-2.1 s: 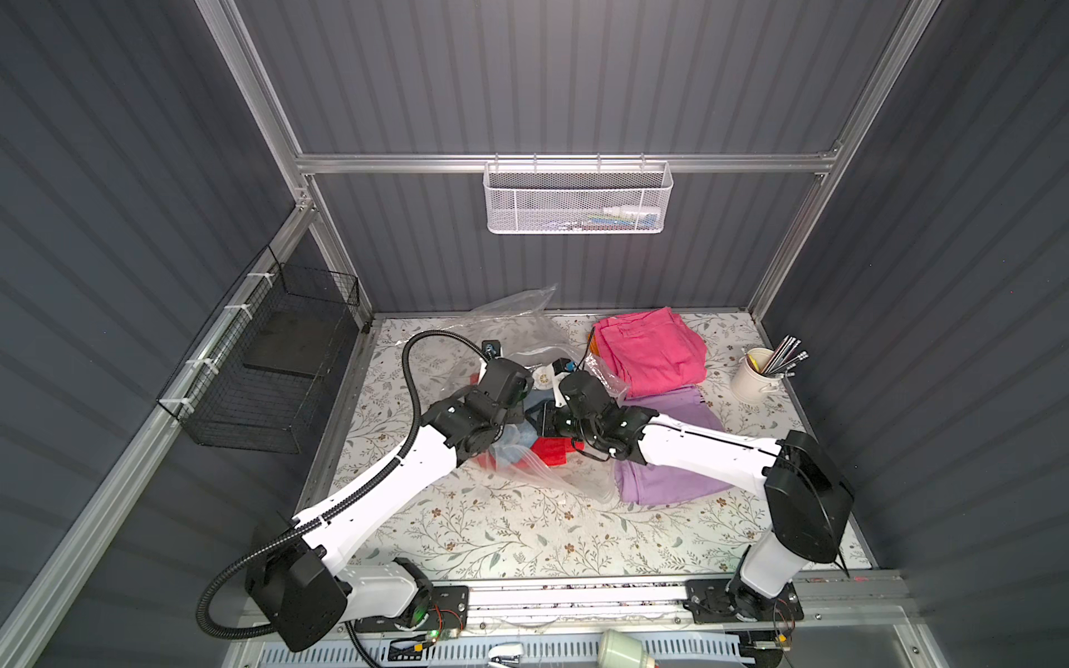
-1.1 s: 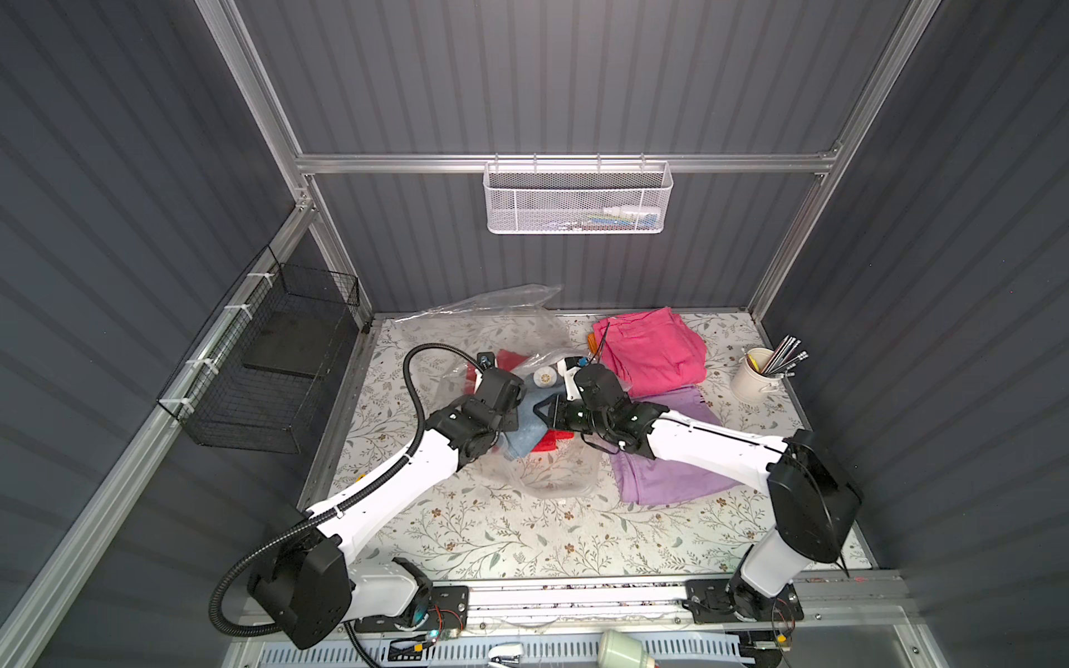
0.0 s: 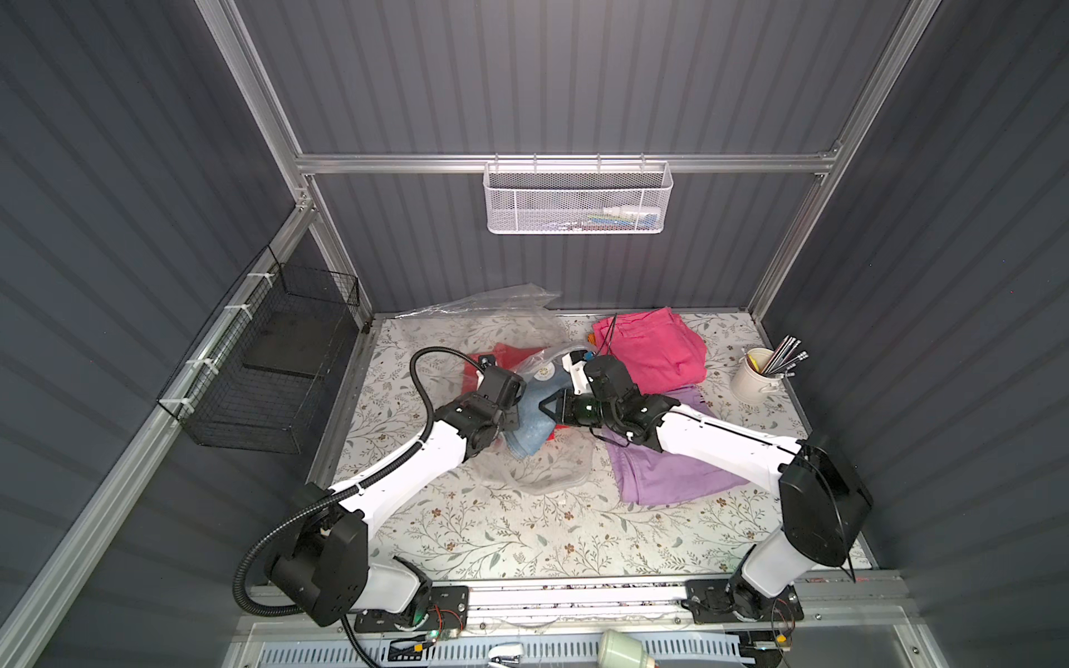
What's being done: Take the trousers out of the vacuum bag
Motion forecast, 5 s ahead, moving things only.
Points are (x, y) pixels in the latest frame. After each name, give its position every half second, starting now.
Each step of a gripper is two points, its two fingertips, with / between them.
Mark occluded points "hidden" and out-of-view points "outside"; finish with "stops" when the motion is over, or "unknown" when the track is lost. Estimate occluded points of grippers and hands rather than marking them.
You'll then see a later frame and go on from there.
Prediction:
blue jeans: (545, 404) (528, 387) (526, 390) (528, 407) (531, 419) (543, 410) (558, 399) (608, 349) (675, 395) (680, 426) (667, 434)
red trousers: (509, 391) (491, 379) stops
robot's left gripper: (498, 407)/(498, 407) (494, 404)/(494, 403) (494, 401)/(494, 401) (496, 396)/(496, 396) (498, 390)/(498, 390) (495, 389)/(496, 389) (493, 391)/(493, 391) (491, 402)/(492, 402) (479, 401)/(480, 401) (472, 398)/(473, 398) (462, 395)/(462, 395)
robot's right gripper: (539, 407)/(544, 408) (507, 387)/(512, 388) (515, 386)/(521, 386) (523, 409)/(528, 409) (520, 413)/(526, 411) (534, 402)/(541, 401) (556, 386)/(563, 385) (611, 326)/(617, 325) (683, 376)/(690, 378) (684, 397)/(690, 400) (659, 392)/(664, 394)

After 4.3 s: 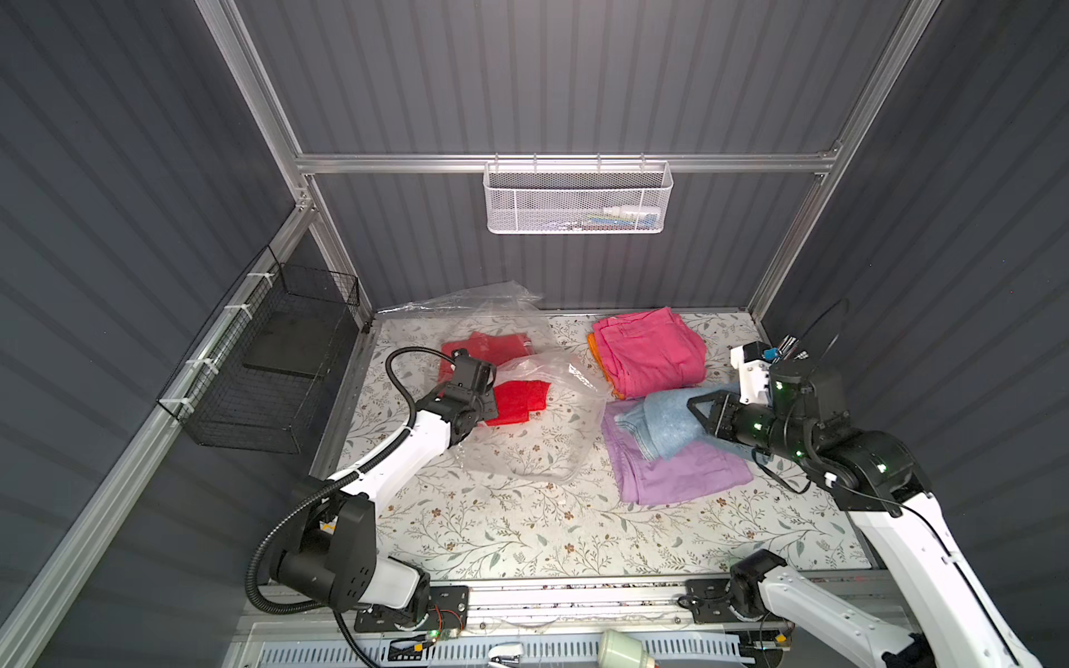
blue jeans: (687, 423) (673, 430) (660, 438) (654, 443) (659, 445) (661, 449) stops
robot's right gripper: (689, 402)/(696, 405) (667, 378)/(673, 380) (663, 443)/(669, 446) (665, 452)/(688, 471) (705, 429)/(736, 456) (640, 421)/(673, 442) (644, 423)/(676, 445) (646, 420)/(678, 442) (660, 418)/(693, 441) (654, 461)/(688, 487) (629, 427)/(661, 448)

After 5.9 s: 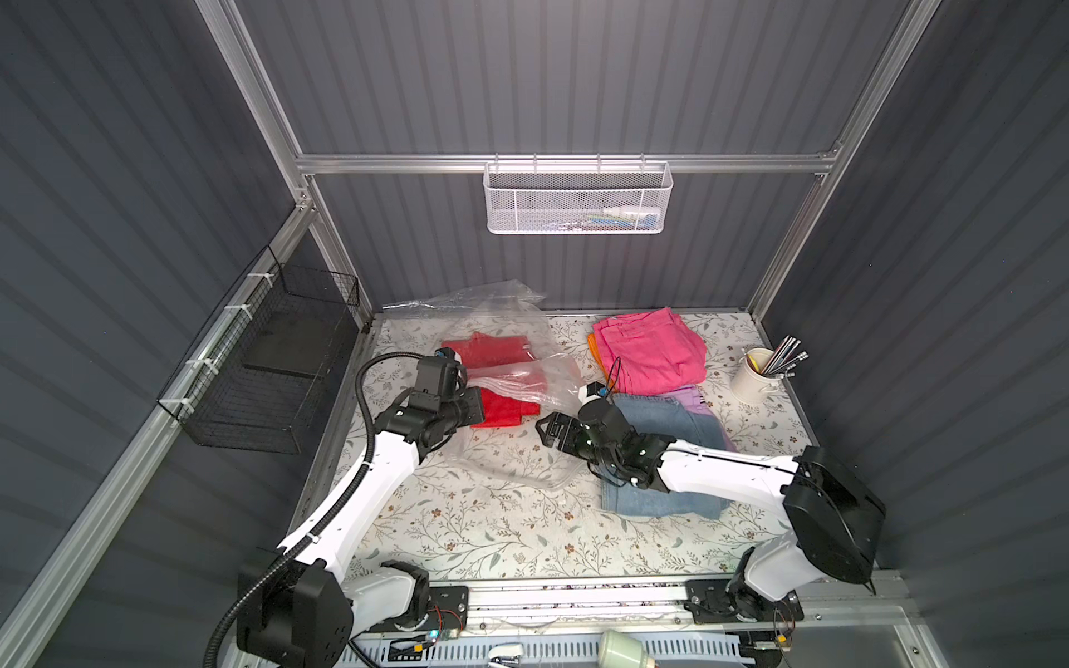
red trousers: (493, 379) (494, 382) (496, 382) (496, 382) (496, 382) (496, 382) (499, 386) (504, 399) stops
robot's right gripper: (536, 425)/(569, 437) (541, 398)/(572, 409) (505, 426)/(536, 437) (495, 415)/(524, 429) (497, 419)/(523, 436) (496, 410)/(518, 428) (514, 405)/(517, 408) (526, 426)/(531, 430) (507, 430)/(528, 448) (498, 424)/(511, 438) (520, 435)/(526, 441)

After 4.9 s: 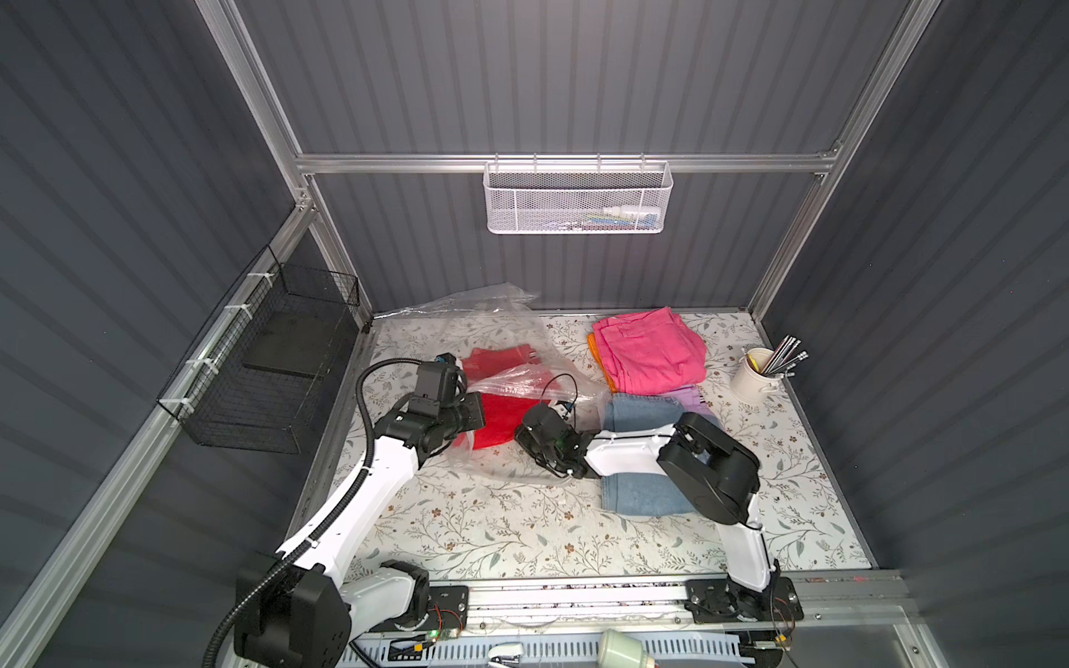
red trousers: (504, 397) (504, 399) (504, 398) (504, 396) (508, 408) (508, 421) (505, 429) (509, 431) (513, 436) (516, 434) (521, 428)
robot's right gripper: (514, 430)/(520, 435) (509, 432)/(528, 452) (502, 417)/(516, 433) (517, 420)/(520, 422) (523, 428)/(526, 431) (526, 421)/(529, 423) (519, 431)/(522, 433) (519, 430)/(522, 431) (522, 423)/(526, 425) (526, 418)/(529, 419) (527, 409)/(531, 410)

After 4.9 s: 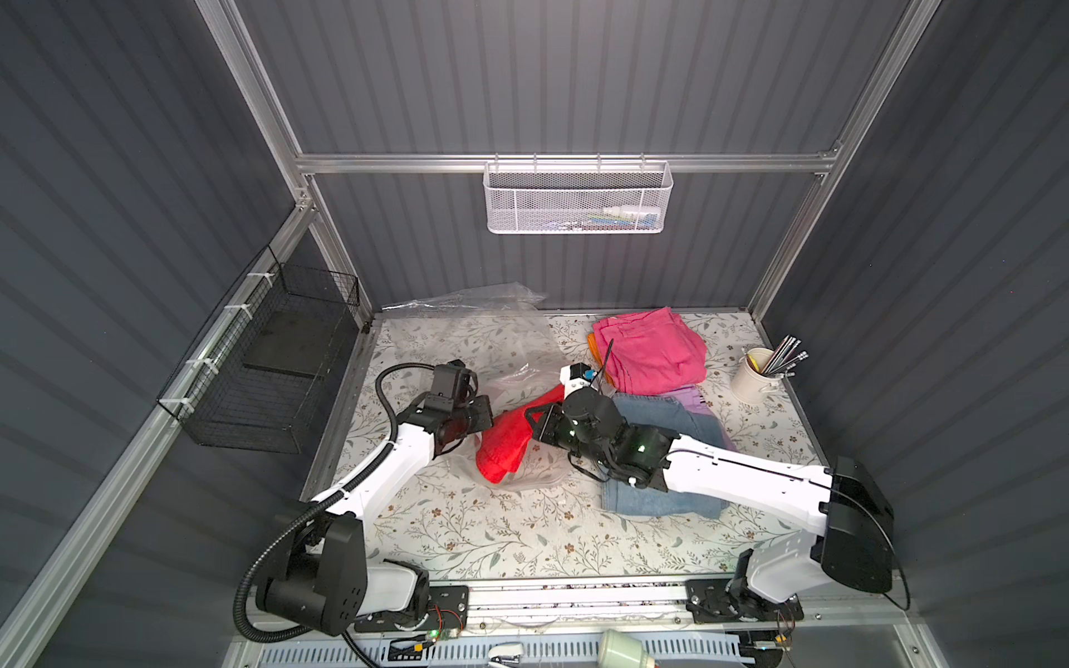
red trousers: (518, 433) (532, 409) (539, 380) (533, 371) (529, 367) (528, 380) (525, 376) (553, 369) (532, 373) (535, 351) (541, 337)
robot's right gripper: (526, 412)/(529, 414) (540, 383)/(543, 385) (551, 352)/(554, 353) (532, 339)/(536, 340) (520, 332)/(523, 333) (536, 359)/(539, 361) (522, 347)/(525, 349) (567, 339)/(569, 341) (533, 346)/(536, 348) (546, 319)/(547, 321) (536, 306)/(537, 308)

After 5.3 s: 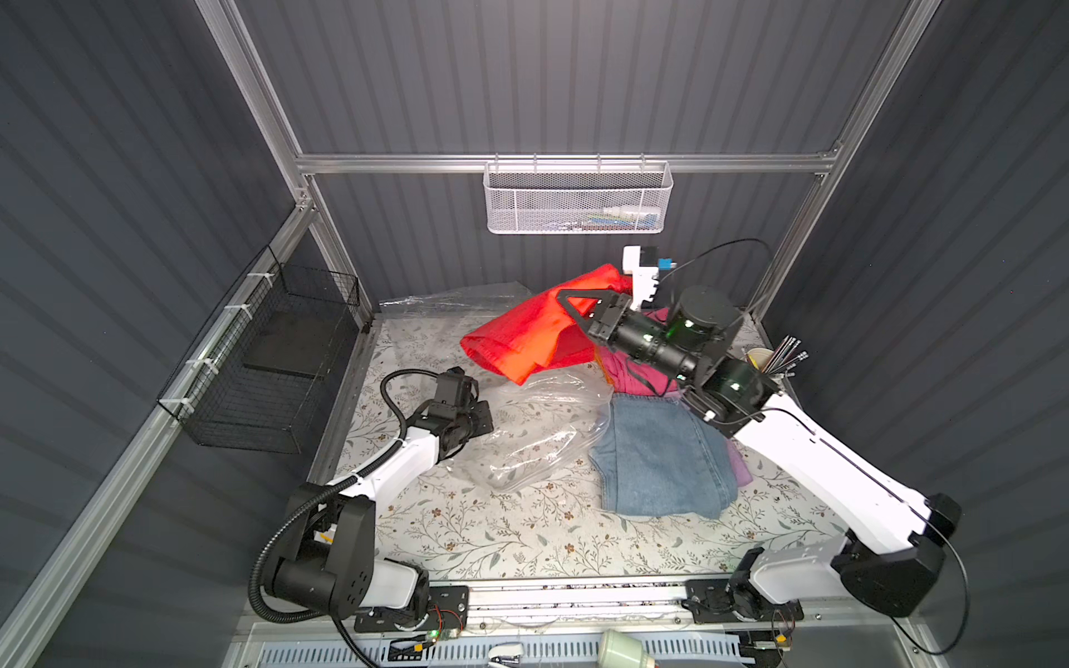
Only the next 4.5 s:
red trousers: (545, 327) (673, 369) (668, 377) (658, 399) (654, 429) (656, 437) stops
robot's left gripper: (483, 417)/(484, 417) (470, 420)/(470, 420) (468, 416)/(469, 415) (467, 411)/(468, 411) (467, 409)/(467, 409) (467, 408)/(467, 408) (464, 404)/(464, 404) (449, 400)/(450, 400) (451, 378)/(452, 378) (426, 360)/(471, 365)
robot's right gripper: (558, 295)/(560, 296) (699, 329)/(700, 331) (679, 344)/(680, 347) (673, 366)/(675, 368) (673, 439)/(674, 441) (679, 472)/(685, 487) (721, 441)/(742, 477) (663, 431)/(690, 459) (657, 434)/(680, 464) (661, 420)/(685, 450)

